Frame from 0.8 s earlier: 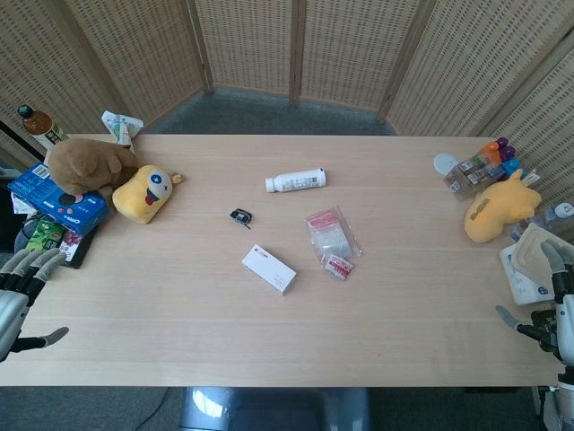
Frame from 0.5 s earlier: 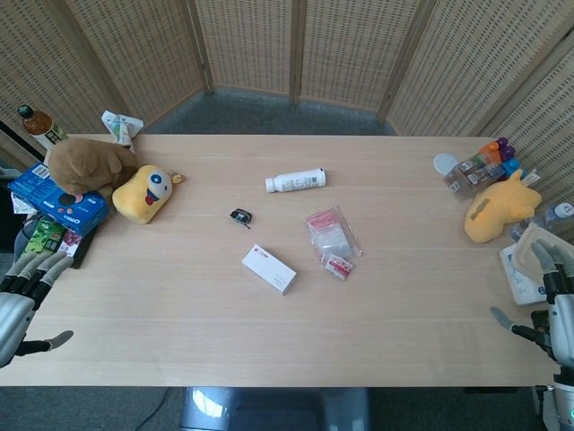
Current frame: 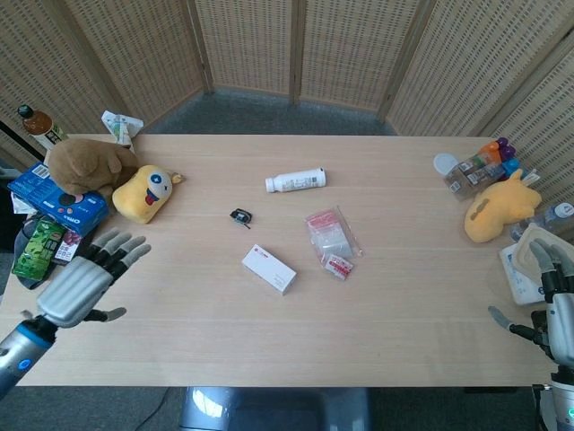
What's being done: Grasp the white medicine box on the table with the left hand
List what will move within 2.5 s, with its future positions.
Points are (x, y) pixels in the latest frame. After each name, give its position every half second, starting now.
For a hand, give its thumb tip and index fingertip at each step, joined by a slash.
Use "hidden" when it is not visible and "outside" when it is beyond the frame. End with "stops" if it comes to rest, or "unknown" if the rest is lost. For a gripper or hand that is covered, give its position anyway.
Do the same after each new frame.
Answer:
white medicine box: (269, 269) (269, 269) (268, 271) (267, 271) (268, 253) (268, 233)
left robot hand: (126, 310)/(150, 247) (203, 298)/(237, 249) (259, 291)/(292, 256) (268, 288)/(287, 263) (271, 273)/(289, 244) (272, 252)/(292, 221)
right robot hand: (489, 307)/(531, 242) (502, 303)/(556, 240) (513, 300)/(572, 239) (514, 300)/(572, 238) (511, 302)/(571, 237) (509, 304)/(564, 237)

